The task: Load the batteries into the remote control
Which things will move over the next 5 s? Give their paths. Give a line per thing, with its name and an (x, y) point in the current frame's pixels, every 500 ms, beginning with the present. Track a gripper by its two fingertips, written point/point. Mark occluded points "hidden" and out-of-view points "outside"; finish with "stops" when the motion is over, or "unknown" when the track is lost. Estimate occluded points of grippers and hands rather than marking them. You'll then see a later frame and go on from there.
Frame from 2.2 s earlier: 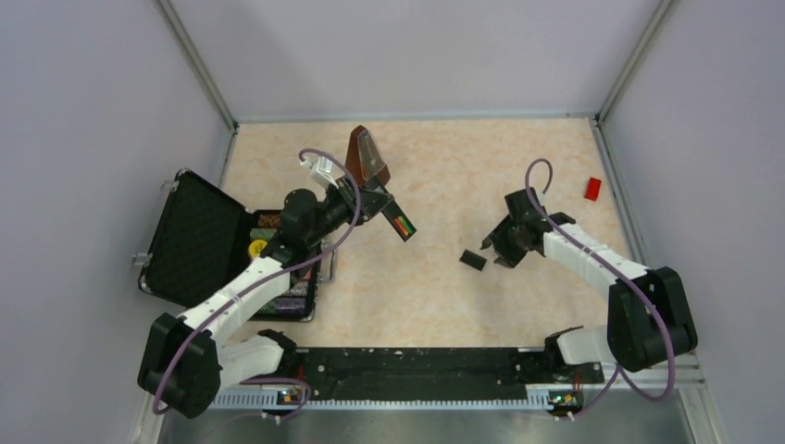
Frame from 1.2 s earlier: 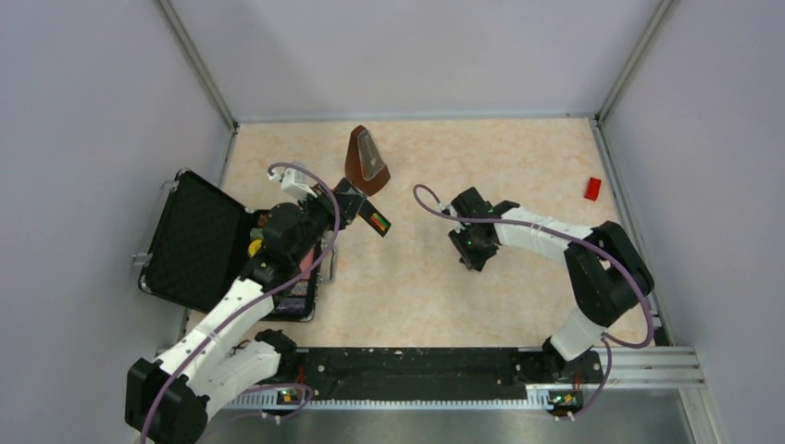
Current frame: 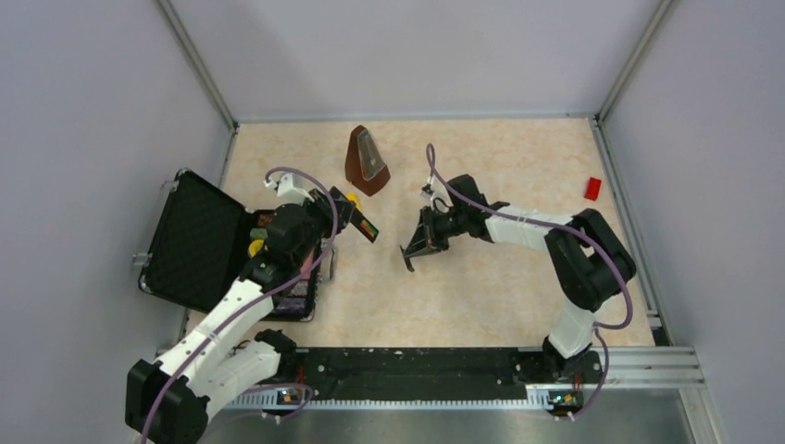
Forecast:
black remote control: (355, 215) (359, 235) (363, 243) (360, 242) (348, 240) (346, 240) (351, 226) (356, 209) (358, 189) (357, 175) (356, 172)
black battery cover: (406, 258) (404, 266) (420, 270) (420, 270) (419, 270) (415, 270) (402, 232) (388, 190) (386, 170) stops
robot's left gripper: (349, 204)/(353, 202) (354, 223)/(358, 221) (358, 229)/(362, 227) (355, 228)/(359, 226) (341, 230)/(345, 227) (338, 231)/(342, 228) (337, 229)/(341, 227) (349, 200)/(351, 197) (349, 175)/(348, 171) (351, 165)/(348, 161) (351, 161)/(347, 157)
robot's right gripper: (404, 255)/(404, 255) (401, 262)/(401, 262) (414, 265)/(414, 265) (408, 261)/(414, 261) (413, 277)/(419, 272) (409, 280)/(414, 275) (411, 275)/(411, 275) (383, 182)/(383, 182) (384, 155)/(384, 155) (393, 150)/(393, 150) (401, 152)/(401, 153)

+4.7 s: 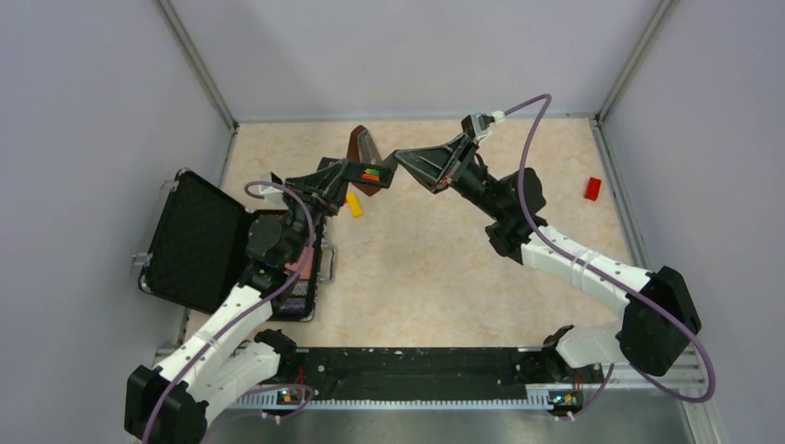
black remote control: (356, 172) (357, 172) (358, 173) (361, 178) (357, 183) (351, 205) (347, 235) (358, 258) (374, 268) (386, 273) (387, 273)
black battery cover: (389, 163) (388, 169) (388, 175) (384, 183) (408, 270) (416, 296) (416, 296) (416, 296) (428, 292) (438, 289) (438, 289)
robot's left gripper: (350, 163)/(347, 159) (350, 160)/(347, 157) (351, 162)/(347, 158) (353, 166)/(350, 162) (350, 171)/(347, 167) (344, 196)/(344, 192) (340, 228)/(343, 225) (351, 244)/(355, 241) (372, 258)/(375, 256) (390, 262)/(393, 260) (382, 264)/(385, 262)
robot's right gripper: (396, 152)/(395, 152) (403, 155)/(401, 156) (404, 168)/(403, 170) (399, 180)/(398, 181) (397, 191)/(396, 193) (417, 222)/(430, 222) (419, 298)/(435, 289) (420, 291)/(422, 290) (439, 283)/(439, 282) (439, 269)/(448, 267) (430, 262)/(438, 266)

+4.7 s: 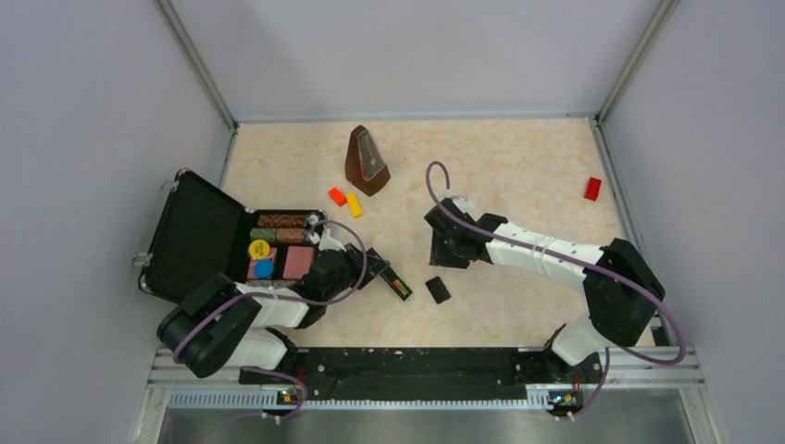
black remote control: (389, 274) (386, 272) (383, 271) (383, 268) (384, 249) (386, 228) (389, 207) (387, 205) (386, 206) (383, 206) (380, 203)
black battery cover: (438, 289) (438, 289) (438, 289) (441, 285) (431, 261) (420, 235) (408, 209) (407, 205) (407, 205) (405, 207) (400, 211)
robot's left gripper: (385, 265)/(388, 262) (379, 264)/(381, 261) (377, 262)/(379, 260) (376, 259)/(379, 257) (377, 219)/(379, 216) (383, 197)/(384, 194) (383, 194)/(384, 190) (381, 193)/(381, 189) (381, 194)/(381, 190) (379, 194)/(379, 190) (374, 193)/(374, 189)
robot's right gripper: (434, 261)/(446, 262) (427, 266)/(433, 271) (432, 277)/(438, 283) (432, 278)/(432, 278) (410, 213)/(410, 213) (399, 195)/(399, 195) (398, 198)/(398, 198) (401, 197)/(401, 197) (403, 198)/(403, 199) (405, 201)/(405, 202) (408, 209)/(408, 210)

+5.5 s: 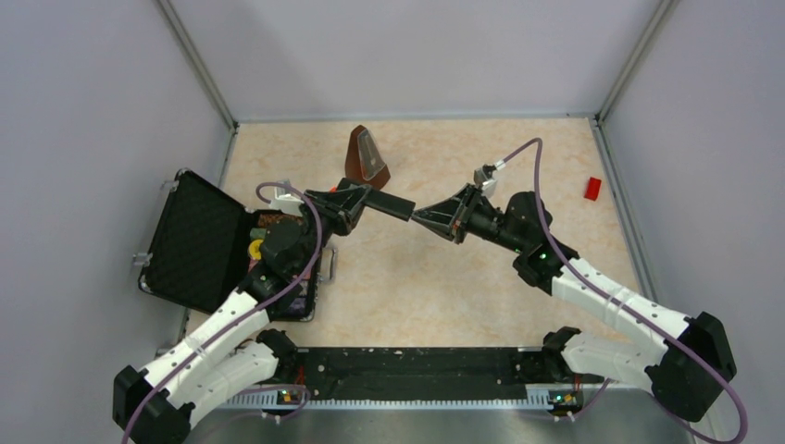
robot's left gripper: (370, 190)/(370, 186) (372, 191)/(372, 187) (372, 191)/(372, 187) (375, 192)/(375, 188) (380, 193)/(379, 189) (381, 191)/(380, 187) (382, 192)/(381, 188) (387, 191)/(387, 187) (386, 190)/(385, 186) (382, 185)/(381, 181) (378, 187)/(377, 183)
robot's right gripper: (413, 212)/(413, 213) (416, 212)/(417, 215) (425, 215)/(427, 220) (417, 201)/(423, 213) (403, 200)/(410, 211) (399, 204)/(404, 211) (402, 207)/(406, 212) (391, 205)/(395, 210) (386, 203)/(387, 206) (380, 195)/(381, 198) (378, 194)/(380, 200)

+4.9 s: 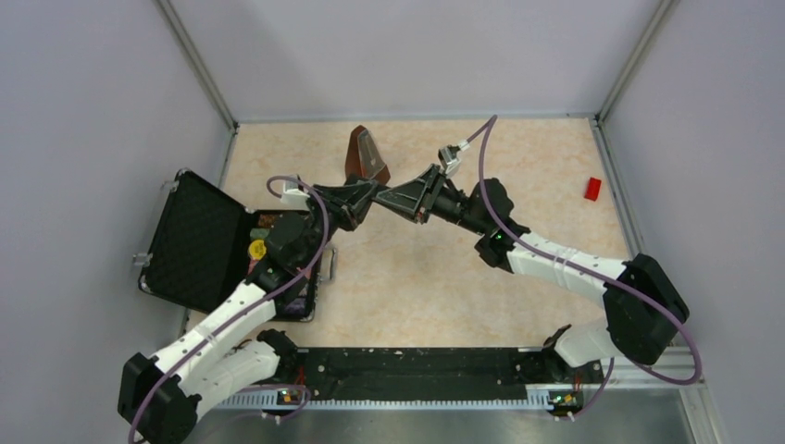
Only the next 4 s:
black remote control: (384, 196) (397, 208) (407, 216) (421, 220) (470, 227) (496, 241) (488, 240) stops
black battery cover: (404, 207) (414, 226) (418, 245) (427, 248) (471, 247) (500, 258) (492, 256) stops
robot's left gripper: (378, 186)/(377, 182) (381, 193)/(382, 190) (411, 200)/(412, 200) (409, 204)/(417, 202) (340, 230)/(369, 215) (333, 231)/(362, 217) (331, 230)/(362, 216) (327, 236)/(360, 229) (289, 272)/(319, 261)
robot's right gripper: (378, 193)/(379, 198) (398, 192)/(403, 198) (403, 233)/(403, 226) (403, 233)/(403, 232) (465, 232)/(467, 232) (501, 247)/(504, 247) (479, 248)/(496, 246) (499, 221)/(539, 226) (593, 238)/(636, 250)

